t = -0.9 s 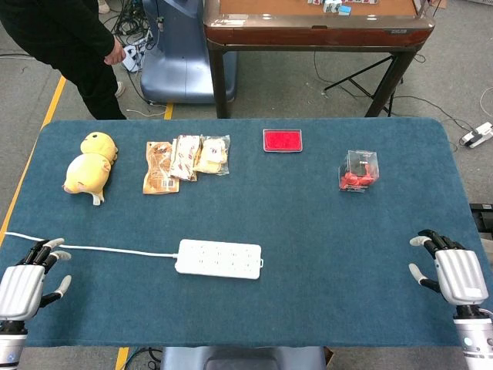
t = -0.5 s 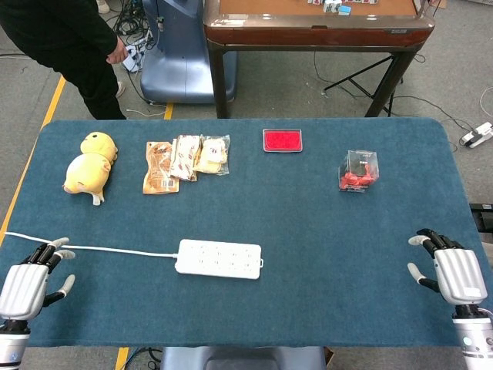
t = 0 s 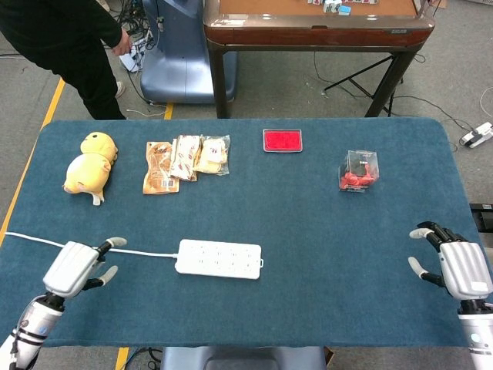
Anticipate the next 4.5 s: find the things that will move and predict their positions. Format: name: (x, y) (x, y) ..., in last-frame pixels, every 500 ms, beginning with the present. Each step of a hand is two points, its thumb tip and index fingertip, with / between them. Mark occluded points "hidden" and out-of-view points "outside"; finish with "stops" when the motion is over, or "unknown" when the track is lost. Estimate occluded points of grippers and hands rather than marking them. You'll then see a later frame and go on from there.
left robot hand: (116, 267)/(126, 242) (148, 267)/(162, 251) (167, 268)/(185, 257) (173, 266)/(190, 254) (174, 267)/(191, 254) (174, 267)/(191, 255) (175, 267)/(191, 255) (175, 267)/(193, 255) (164, 257)/(181, 242) (105, 246)/(119, 221)
bystander's hand: (131, 48)/(126, 53) (130, 49)/(125, 55) (131, 49)/(126, 55) (135, 48)/(130, 54) (131, 11)/(126, 17) outside outside outside outside outside

